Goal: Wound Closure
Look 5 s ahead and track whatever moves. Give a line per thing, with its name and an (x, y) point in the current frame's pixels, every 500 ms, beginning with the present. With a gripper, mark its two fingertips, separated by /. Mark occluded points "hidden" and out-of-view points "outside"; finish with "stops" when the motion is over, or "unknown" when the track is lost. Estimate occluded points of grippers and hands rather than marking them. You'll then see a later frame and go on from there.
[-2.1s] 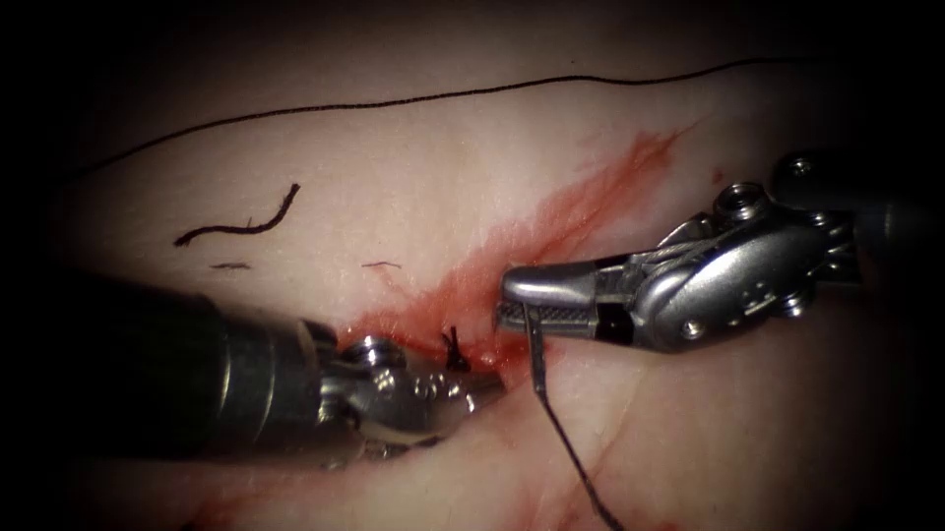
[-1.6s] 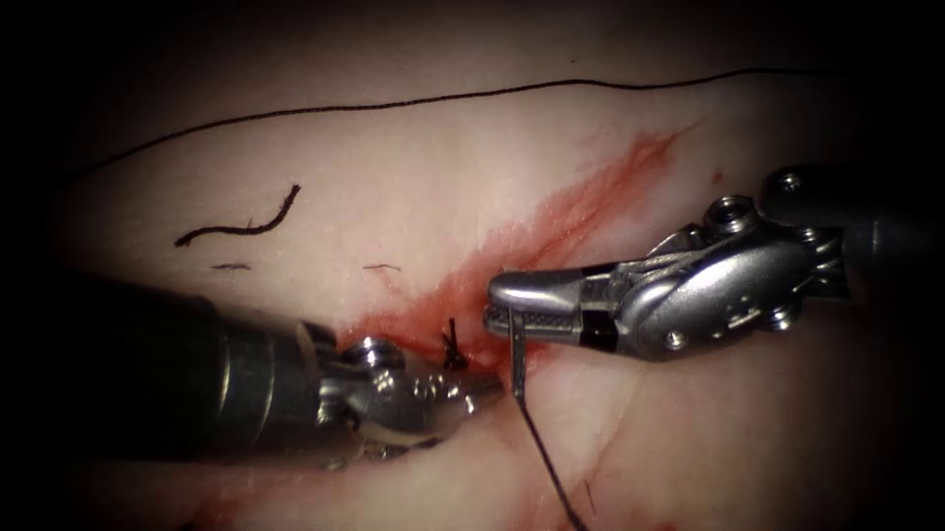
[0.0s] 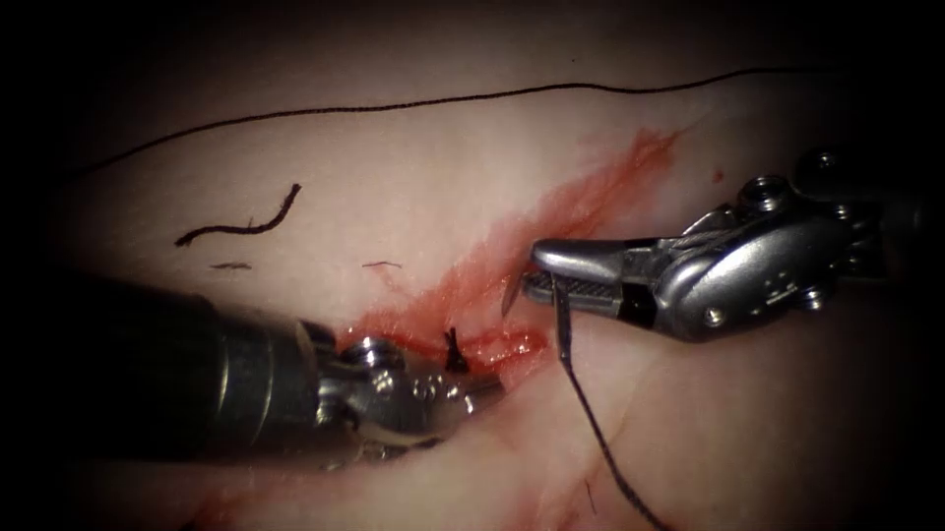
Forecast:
curved metal suture needle: (539, 301) (518, 327) (512, 350) (514, 347) (516, 344) (517, 340) (515, 332) (509, 335) (506, 334) (521, 314) (535, 295)
long black suture thread: (557, 159) (539, 165) (539, 171) (542, 178) (544, 186) (547, 192) (552, 195) (556, 200) (559, 203) (562, 198) (566, 193)
right gripper: (532, 252)/(524, 285) (501, 286)/(495, 316) (496, 313)/(492, 339) (501, 308)/(496, 337) (507, 304)/(501, 334) (510, 299)/(505, 330) (508, 292)/(502, 323) (502, 293)/(495, 325) (501, 289)/(493, 323) (517, 268)/(508, 302) (533, 247)/(523, 281)

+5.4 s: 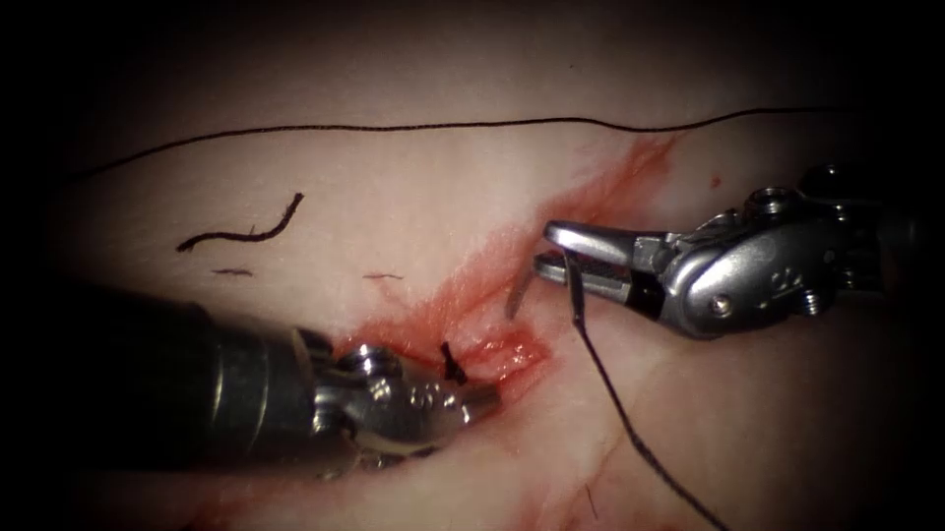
curved metal suture needle: (546, 279) (549, 267) (549, 266) (550, 262) (547, 253) (542, 237) (534, 217) (532, 205) (532, 205) (529, 210) (527, 216)
long black suture thread: (569, 189) (575, 192) (579, 192) (585, 188) (587, 178) (586, 164) (583, 148) (576, 130) (552, 108) (543, 102) (542, 104)
right gripper: (546, 230)/(534, 264) (553, 214)/(541, 249) (553, 209)/(541, 245) (554, 199)/(545, 235) (551, 184)/(544, 222) (546, 161)/(540, 197) (540, 131)/(534, 165) (537, 106)/(533, 140) (529, 103)/(528, 132) (522, 108)/(521, 135) (516, 115)/(515, 141)

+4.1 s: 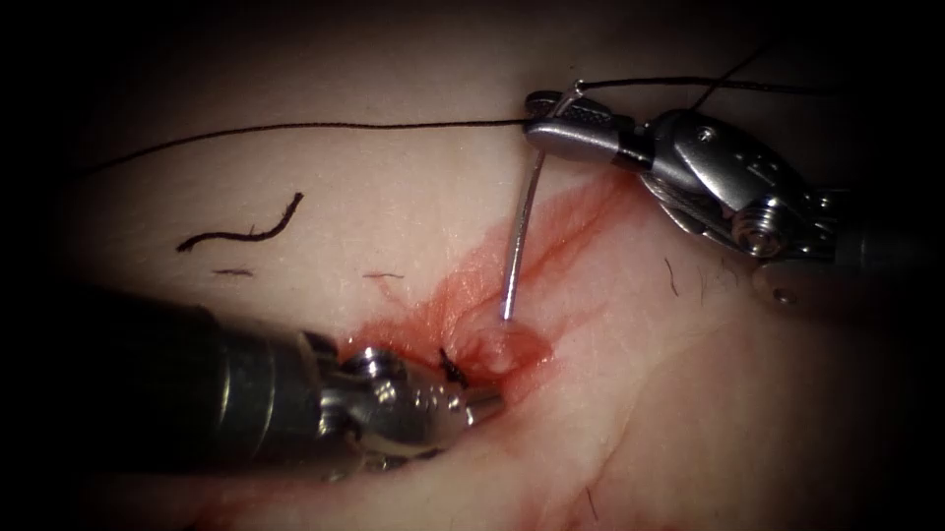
curved metal suture needle: (532, 205) (529, 211) (527, 217) (520, 212) (517, 206) (528, 215) (539, 224) (539, 226) (543, 230) (520, 249) (520, 255)
long black suture thread: (546, 103) (543, 101) (543, 108) (556, 134) (570, 155) (573, 155) (576, 155) (576, 155) (576, 155) (573, 165) (569, 159)
right gripper: (527, 103)/(526, 131) (521, 110)/(519, 136) (516, 116)/(514, 143) (512, 115)/(508, 146) (513, 112)/(508, 146) (527, 118)/(522, 153) (540, 124)/(536, 159) (540, 124)/(534, 162) (543, 130)/(539, 167) (514, 155)/(509, 192) (511, 158)/(507, 193)

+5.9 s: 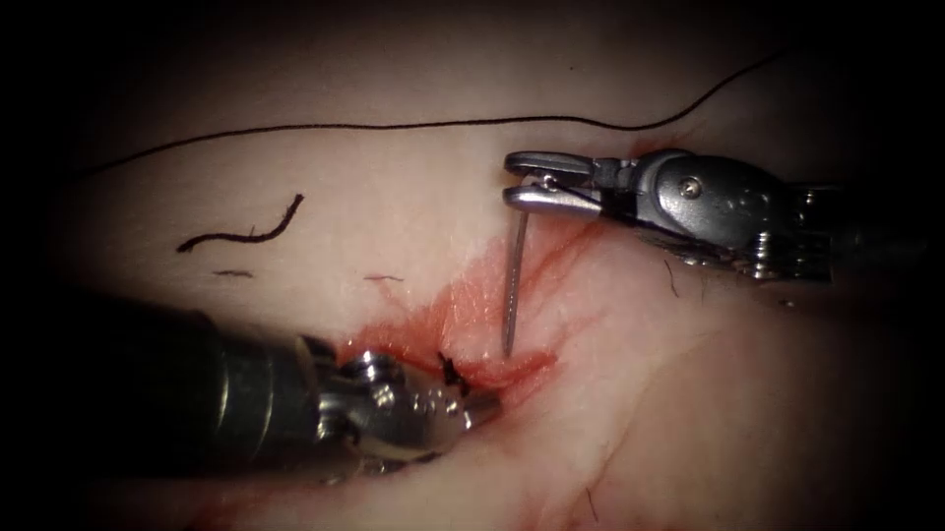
curved metal suture needle: (520, 265) (521, 258) (523, 253) (526, 252) (525, 260) (526, 273) (520, 319) (509, 370) (515, 358) (526, 321) (523, 317)
long black suture thread: (561, 148) (545, 124) (529, 109) (513, 100) (498, 100) (495, 100) (496, 103) (499, 104) (500, 99) (502, 91) (502, 90)
left gripper: (498, 395)/(501, 410) (498, 400)/(501, 413) (498, 403)/(501, 416) (497, 407)/(500, 420) (496, 411)/(499, 424) (495, 417)/(498, 430) (495, 414)/(498, 428) (479, 394)/(488, 416) (457, 367)/(472, 410) (510, 336)/(503, 407) (551, 364)/(514, 446)
right gripper: (505, 162)/(503, 196) (502, 151)/(501, 180) (501, 146)/(501, 172) (502, 149)/(502, 170) (503, 162)/(503, 177) (504, 179)/(504, 191) (494, 230)/(496, 240) (476, 286)/(478, 296) (486, 276)/(488, 285) (505, 243)/(506, 250) (500, 240)/(501, 249)

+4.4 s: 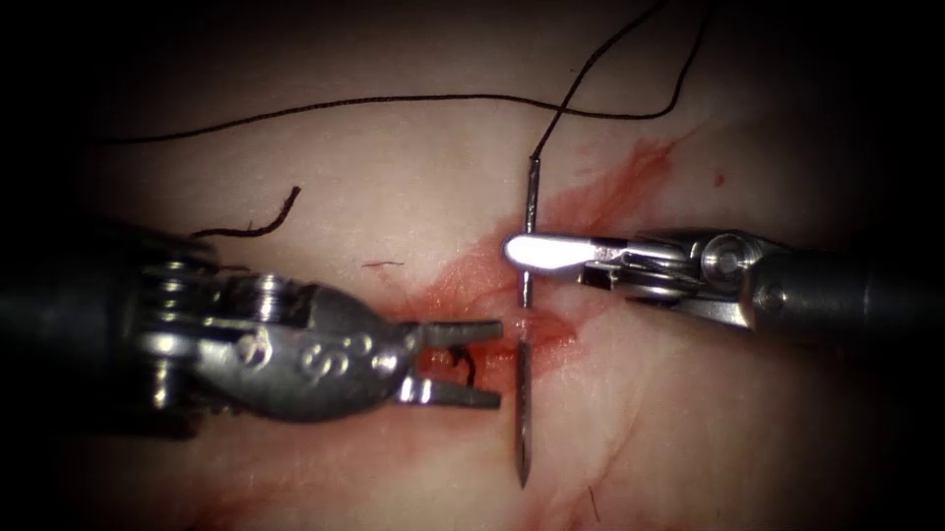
curved metal suture needle: (527, 322) (523, 318) (515, 336) (498, 386) (367, 291) (263, 215) hidden hidden hidden hidden (220, 142)
long black suture thread: (502, 91) (502, 91) (508, 95) (524, 106) (524, 129) (513, 161) (454, 230) (418, 265) (369, 251) (369, 246) (411, 254)
short black thread scrap: (241, 226) (240, 225) (239, 224) (238, 224) (239, 223) (241, 223) (241, 223) (240, 221) (224, 199) (222, 167) (222, 167)
left gripper: (502, 330)/(501, 400) (543, 358)/(512, 438) (566, 384)/(532, 459) (564, 407)/(567, 453) (406, 186)/(375, 201) (279, 9)/(222, 0) outside outside outside outside (140, 96)/(123, 118)
right gripper: (506, 243)/(506, 251) (501, 241)/(502, 249) (510, 208)/(504, 233) (542, 130)/(515, 198) (481, 253)/(470, 293) (470, 369)/(470, 387) (655, 458)/(652, 477) outside outside (762, 364)/(758, 386) (661, 360)/(628, 420)

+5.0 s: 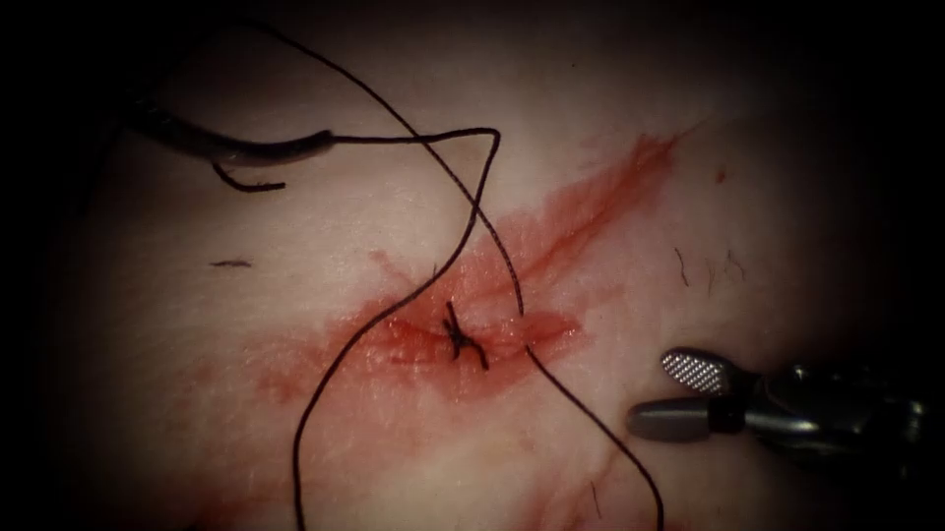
curved metal suture needle: (220, 142) (209, 141) (211, 143) (204, 139) (196, 135) (188, 128) (176, 113) (172, 112) (168, 110) stops
long black suture thread: (411, 254) (407, 254) (406, 254) (422, 263) (438, 273) (452, 285) (462, 306) (481, 319) (492, 319) (512, 309) (524, 316)
short black thread scrap: (222, 167) (222, 167) (223, 167) (227, 166) (230, 165) (240, 170) (269, 206) (275, 266) (254, 307) stops
right gripper: (661, 360)/(628, 420) (603, 376)/(563, 438) (638, 370)/(600, 440) (695, 368)/(670, 417) (753, 365)/(741, 394) (799, 363)/(797, 376) outside outside outside outside outside

